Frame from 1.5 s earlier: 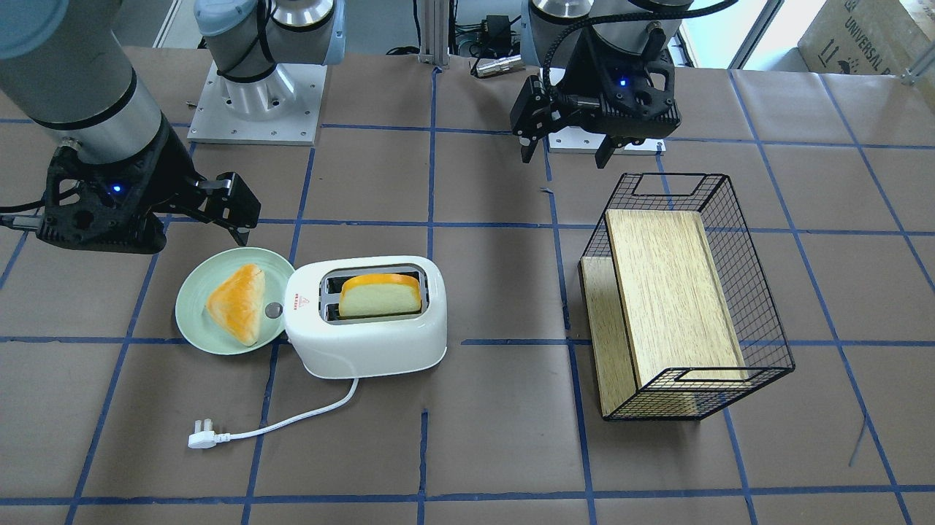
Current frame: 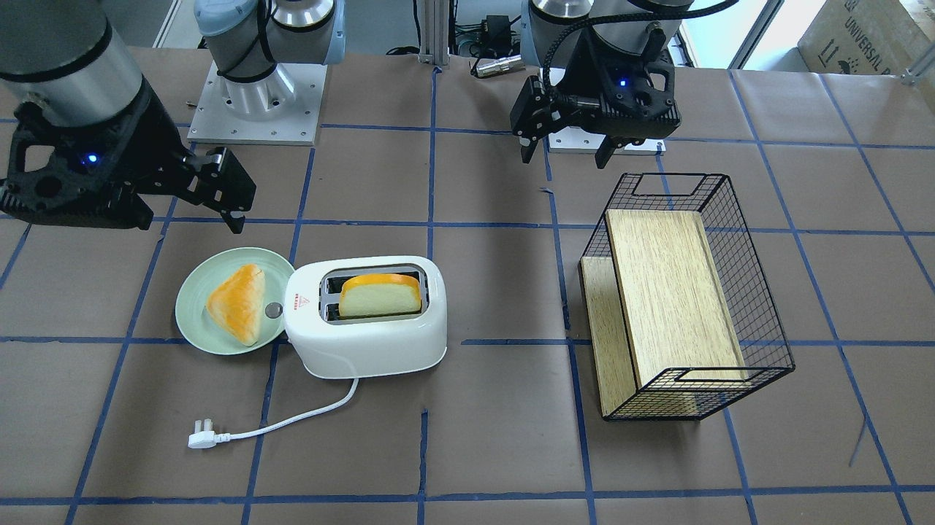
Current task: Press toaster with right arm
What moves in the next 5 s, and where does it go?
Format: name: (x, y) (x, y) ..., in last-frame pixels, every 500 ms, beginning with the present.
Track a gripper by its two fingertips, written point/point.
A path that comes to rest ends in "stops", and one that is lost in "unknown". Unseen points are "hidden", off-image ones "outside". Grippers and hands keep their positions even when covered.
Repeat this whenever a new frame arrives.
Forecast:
left gripper: (238, 232)/(145, 227) (245, 228)/(155, 231) (251, 224)/(166, 234) (250, 236)/(182, 246) (247, 252)/(200, 260) (245, 268)/(218, 274) (246, 279)/(228, 284) (248, 288)/(236, 292) (252, 297)/(243, 300) (260, 303)/(251, 306) (261, 305)/(253, 307)

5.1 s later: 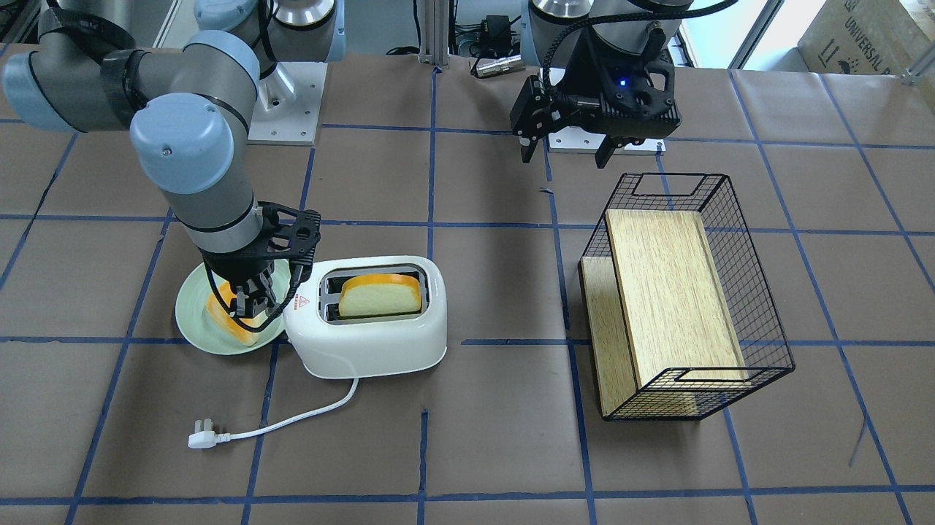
bread slice with orange crust: (380, 299) (380, 302) (381, 305) (382, 309) (382, 313) (381, 315) (379, 317) (379, 318) (380, 315) (381, 305) (381, 299)
left gripper: (262, 305)/(253, 308) (264, 310)/(256, 312) (267, 314)/(259, 317) (271, 319)/(262, 321) (273, 322)/(264, 325) (273, 325)/(264, 328) (273, 328)/(264, 331) (273, 330)/(264, 332) (270, 325)/(261, 329) (260, 312)/(248, 318) (255, 290)/(235, 301)

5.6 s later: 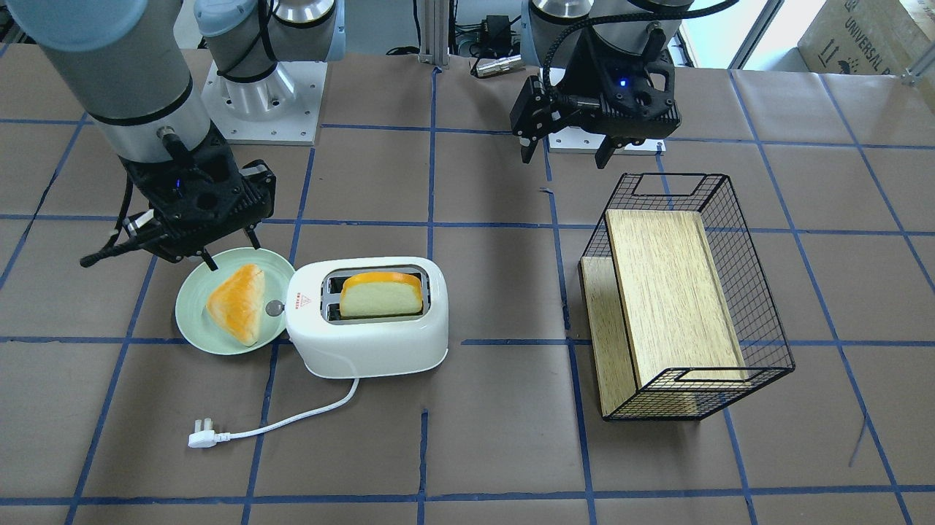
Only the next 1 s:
left gripper: (259, 246)/(215, 270) (267, 225)/(183, 240) (262, 221)/(174, 224)

